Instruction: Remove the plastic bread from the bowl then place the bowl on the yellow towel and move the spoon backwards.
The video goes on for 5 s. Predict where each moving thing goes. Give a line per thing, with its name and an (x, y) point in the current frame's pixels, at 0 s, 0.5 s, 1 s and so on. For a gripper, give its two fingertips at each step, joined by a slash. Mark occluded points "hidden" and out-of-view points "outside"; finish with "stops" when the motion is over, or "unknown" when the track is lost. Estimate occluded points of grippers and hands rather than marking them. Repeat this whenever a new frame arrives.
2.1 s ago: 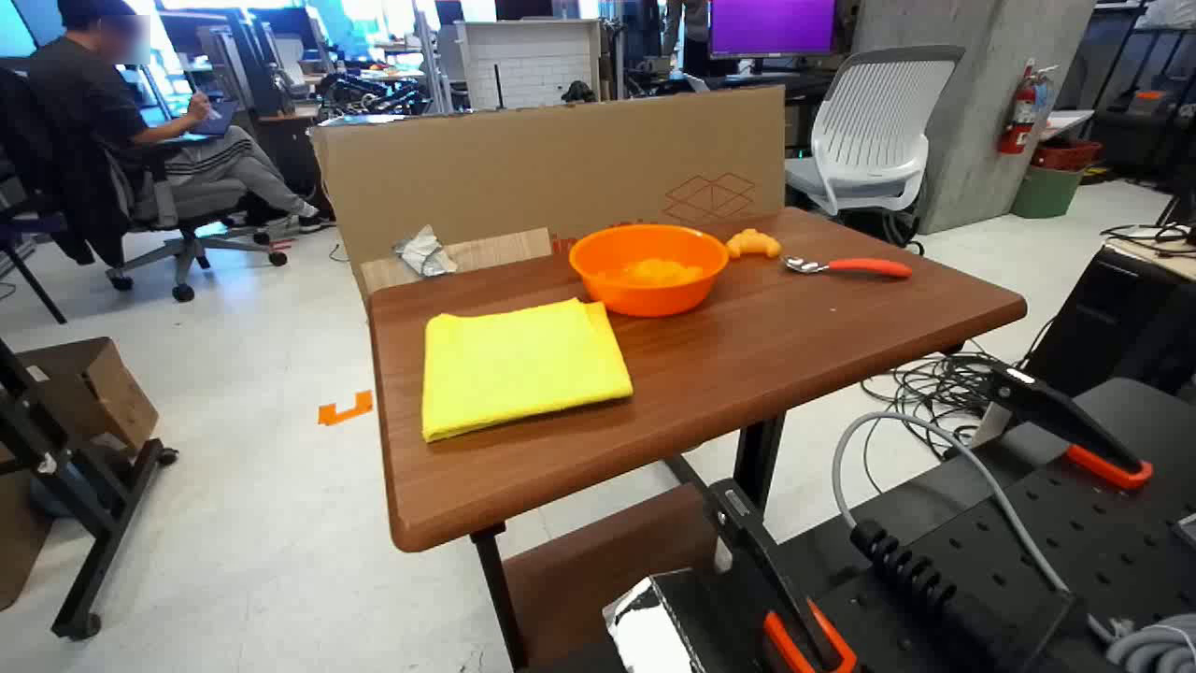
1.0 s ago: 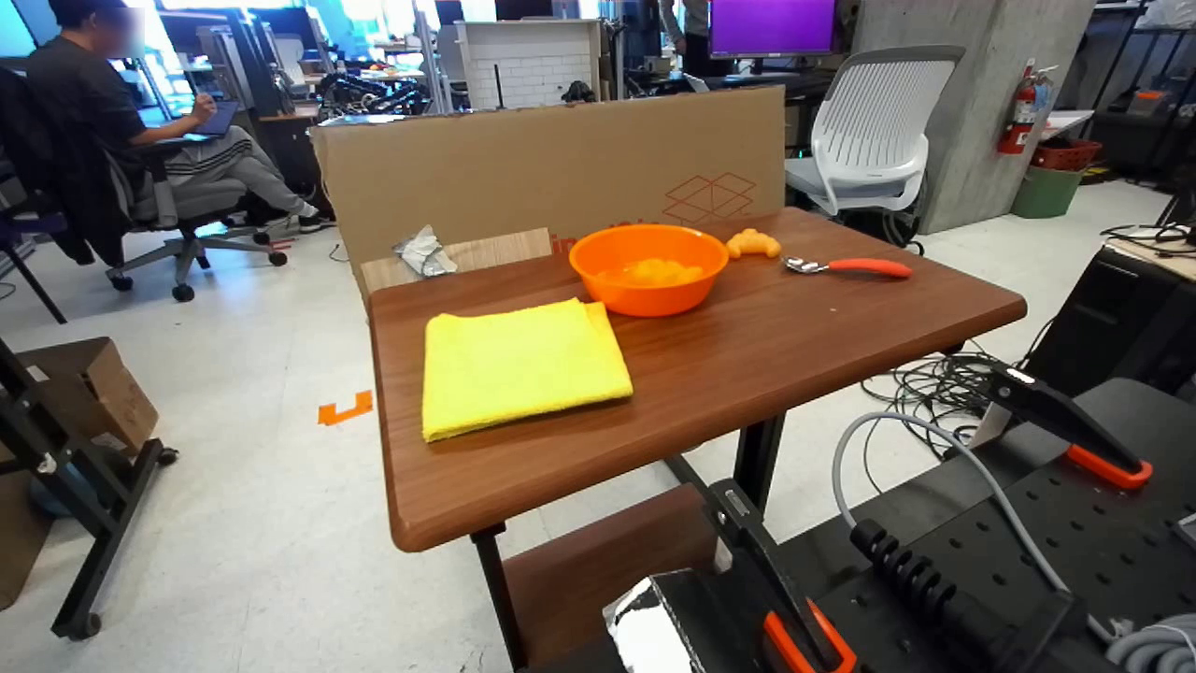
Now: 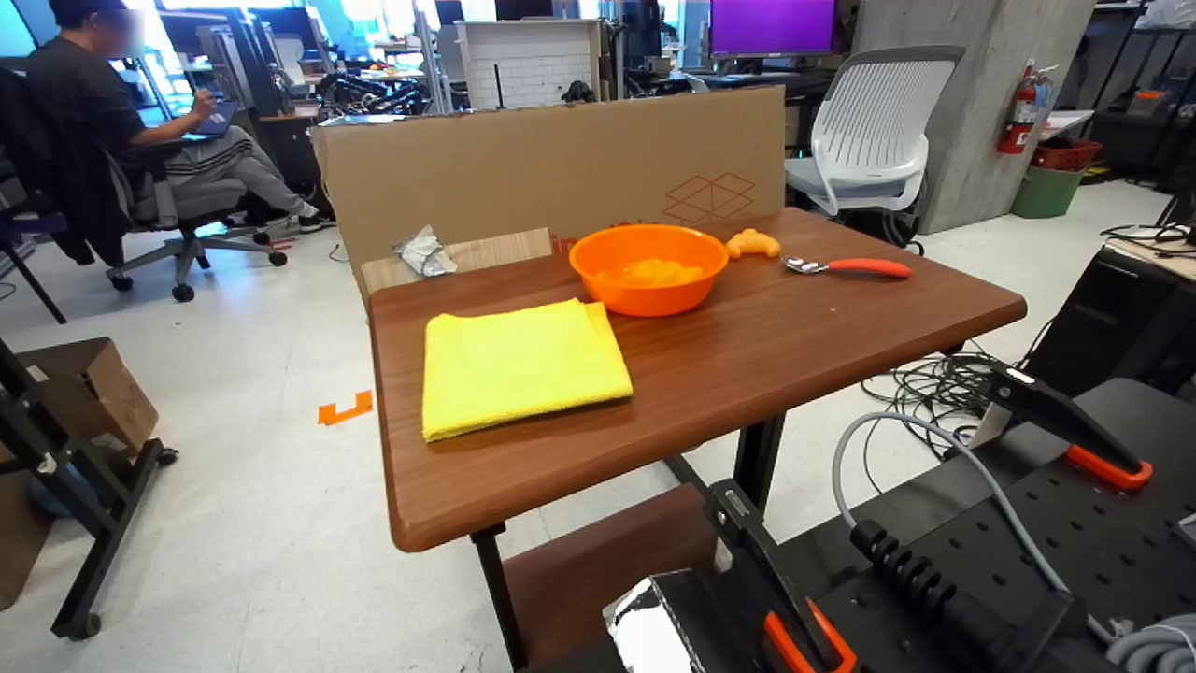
plastic braided bread: (660, 275) (660, 275) (660, 275) (660, 275) (660, 275) (660, 275) (660, 275) (663, 275) (667, 268) (672, 244) (678, 219)
gripper: outside outside (843, 58)/(754, 68) (771, 135)/(685, 148) (741, 198)/(663, 221) (718, 230)/(646, 259) (700, 241)/(630, 270) (691, 255)/(630, 282) (674, 268)/(645, 281) (672, 261)/(644, 273) (675, 218)/(646, 230)

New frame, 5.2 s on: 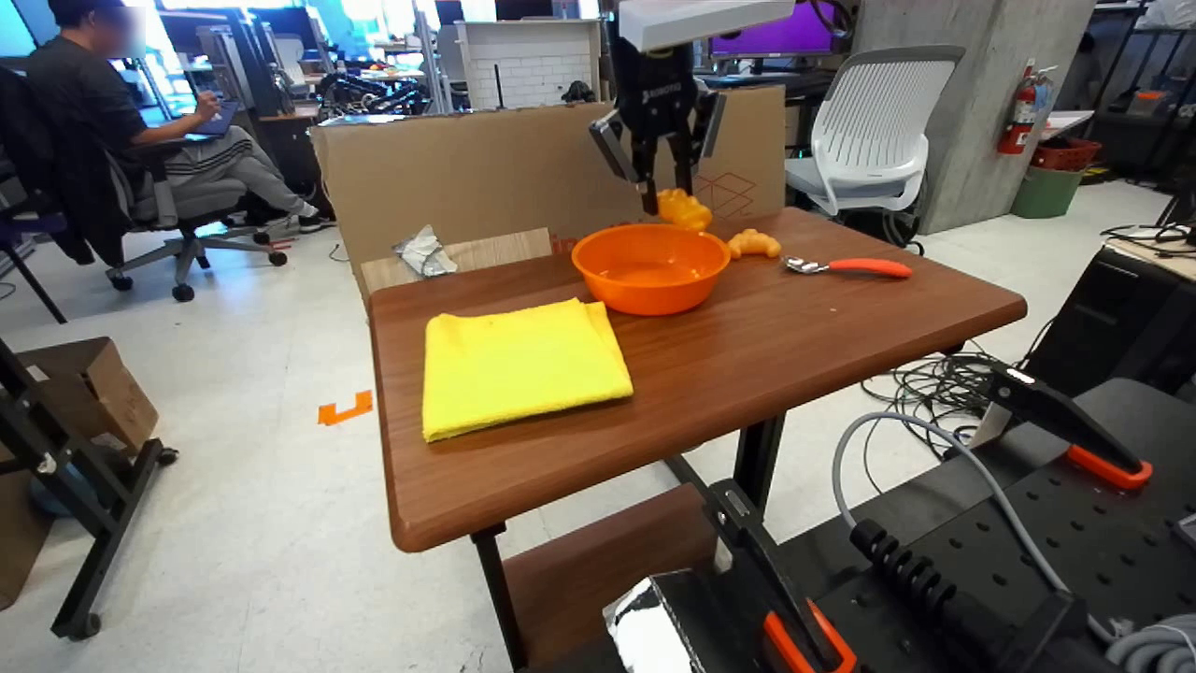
plastic braided bread: (680, 209) (745, 217) (810, 225) (834, 270) (847, 297) stops
gripper: (684, 199)/(655, 210) (745, 170)/(715, 180) (811, 213)/(781, 222) (829, 265)/(800, 276) (839, 287)/(810, 297) (856, 277)/(796, 299) (858, 264)/(789, 286) (850, 219)/(775, 233) (814, 178)/(732, 179) (791, 180)/(709, 178) (778, 216)/(698, 215)

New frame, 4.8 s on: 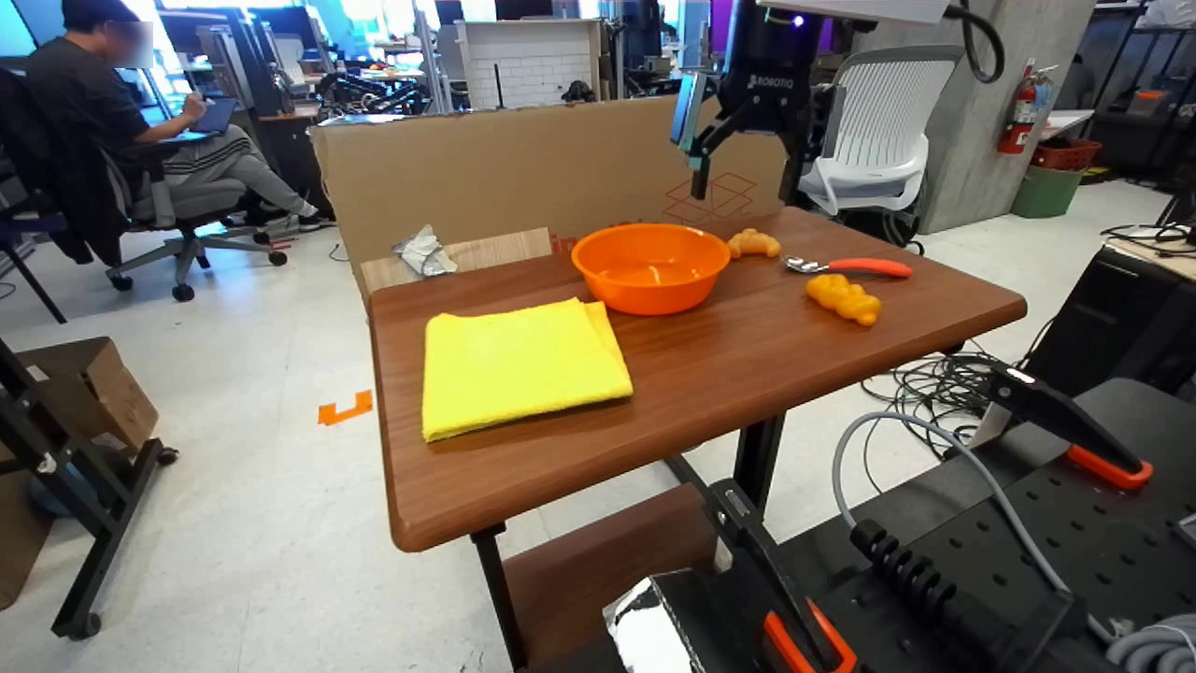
orange bowl: (650, 267) (650, 267) (650, 267) (650, 258) (650, 248) (648, 245) (644, 234) (626, 229) (597, 252) (581, 281) (575, 306)
gripper: (783, 202)/(703, 201) (769, 235)/(690, 236) (751, 255)/(698, 259) (726, 258)/(714, 259) (718, 244)/(711, 244) (717, 235)/(710, 236) (720, 218)/(712, 219) (707, 209)/(699, 210) (683, 231)/(674, 232) (668, 258)/(660, 260) (662, 283)/(654, 285)

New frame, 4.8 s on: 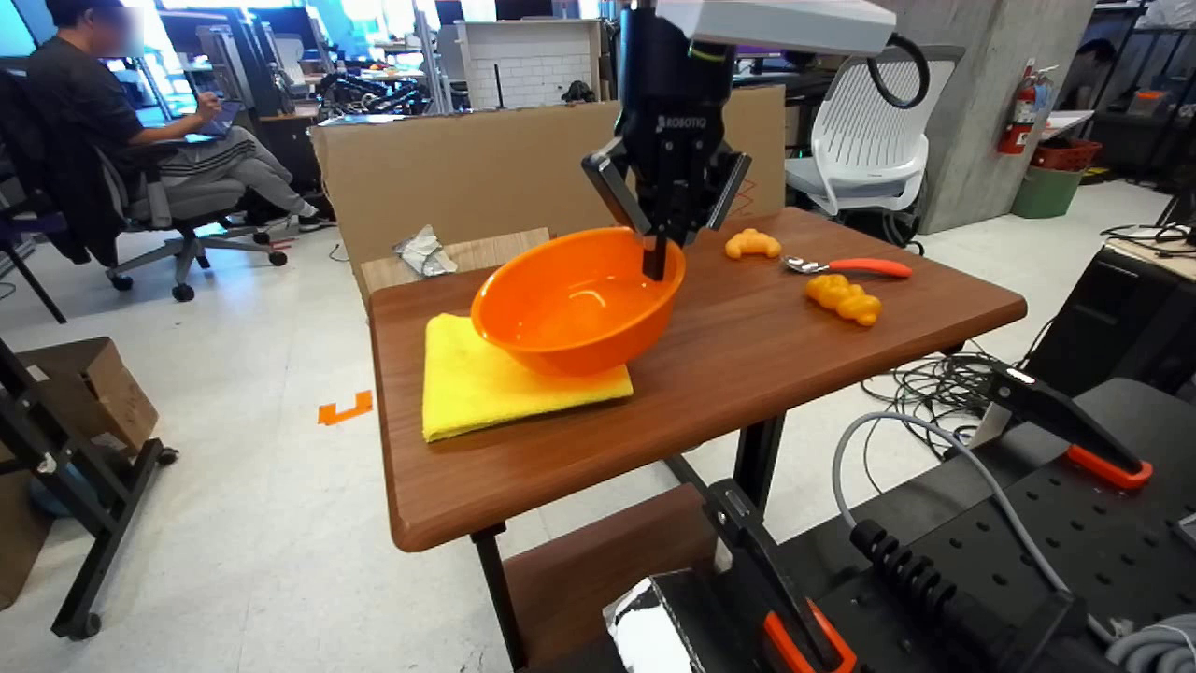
orange bowl: (577, 301) (570, 313) (571, 319) (573, 325) stops
gripper: (665, 276)/(657, 277) (655, 290)/(647, 292) (648, 295)/(640, 297) (666, 286)/(617, 298) (685, 271)/(599, 290) (685, 238)/(597, 254) (730, 152)/(641, 157) (819, 96)/(741, 99) (908, 99)/(846, 118) (924, 152)/(892, 183) (937, 195)/(940, 230)

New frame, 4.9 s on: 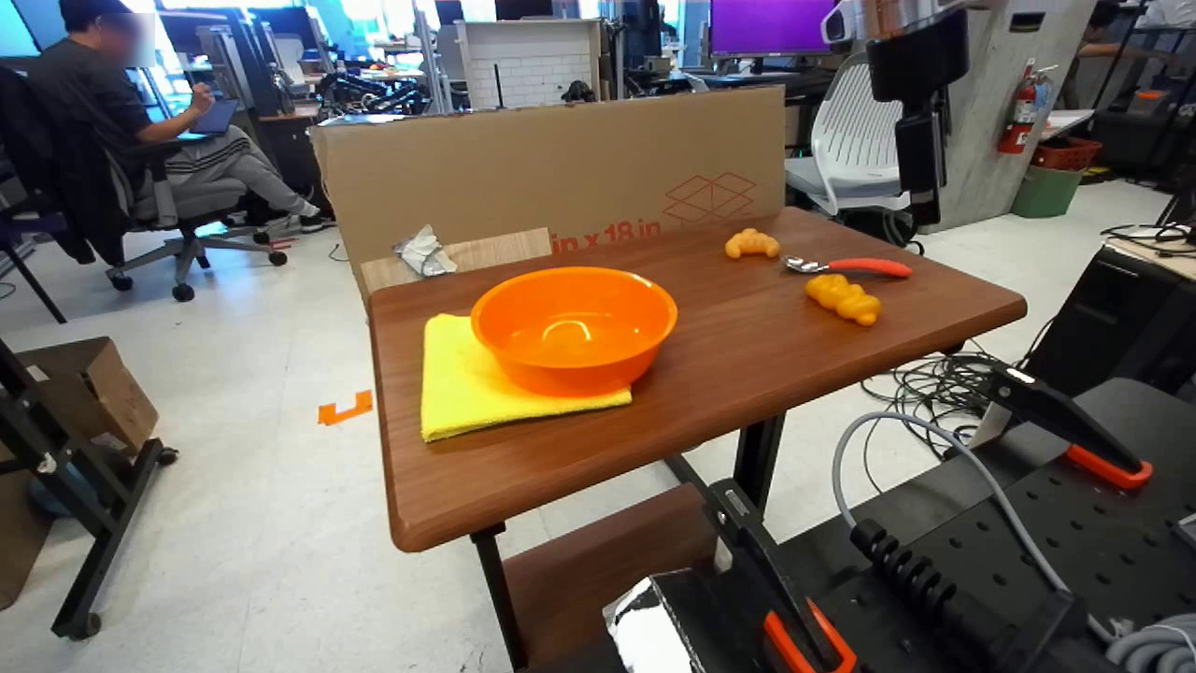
red-handled spoon: (848, 265) (848, 265) (848, 265) (848, 265) (848, 265) (848, 265) (845, 264) (835, 247) (798, 196) (759, 202) (720, 208)
gripper: (935, 187)/(929, 221) (937, 216)/(960, 248) (929, 237)/(961, 267) (906, 238)/(937, 265) (889, 247)/(917, 272) (890, 260)/(902, 271) (892, 262)/(899, 269) (884, 248)/(890, 254) (846, 198)/(851, 205) (786, 179)/(790, 186) (752, 186)/(755, 193)

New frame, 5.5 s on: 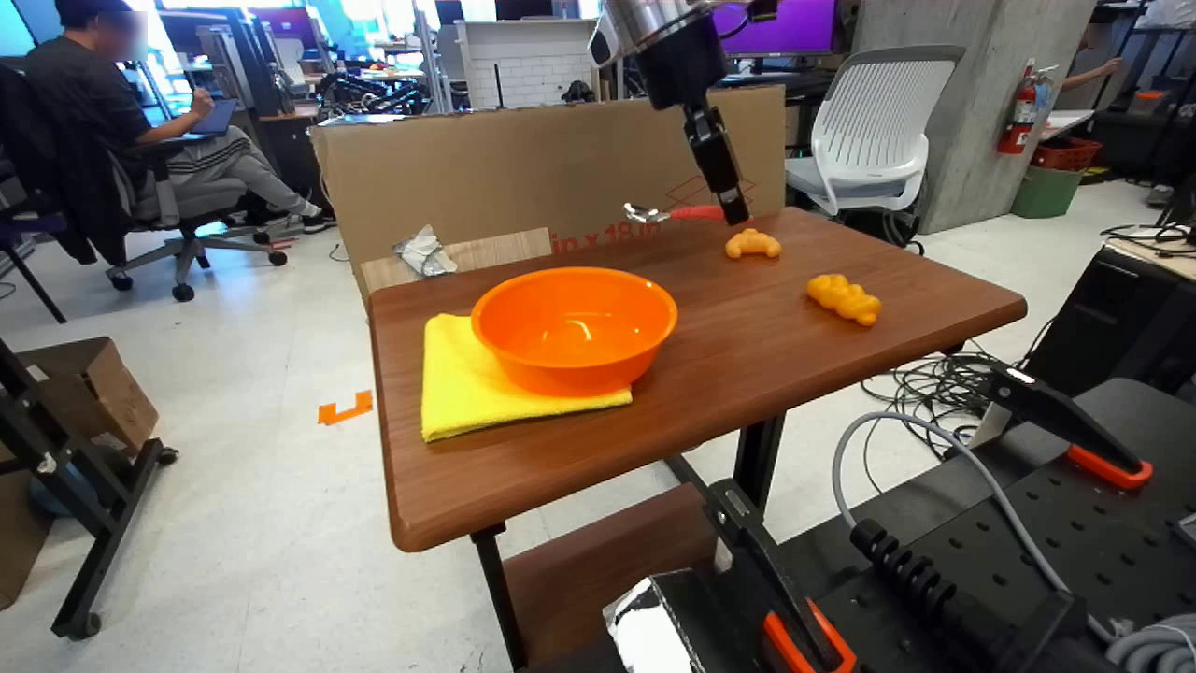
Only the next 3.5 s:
red-handled spoon: (684, 213) (678, 230) (672, 246) (672, 255) stops
gripper: (739, 212)/(741, 219) (729, 231)/(730, 237) (723, 244)/(722, 251) (720, 249)/(718, 257) (715, 225)/(710, 245) (709, 205)/(701, 228) (705, 144)/(696, 164) (710, 139)/(701, 159)

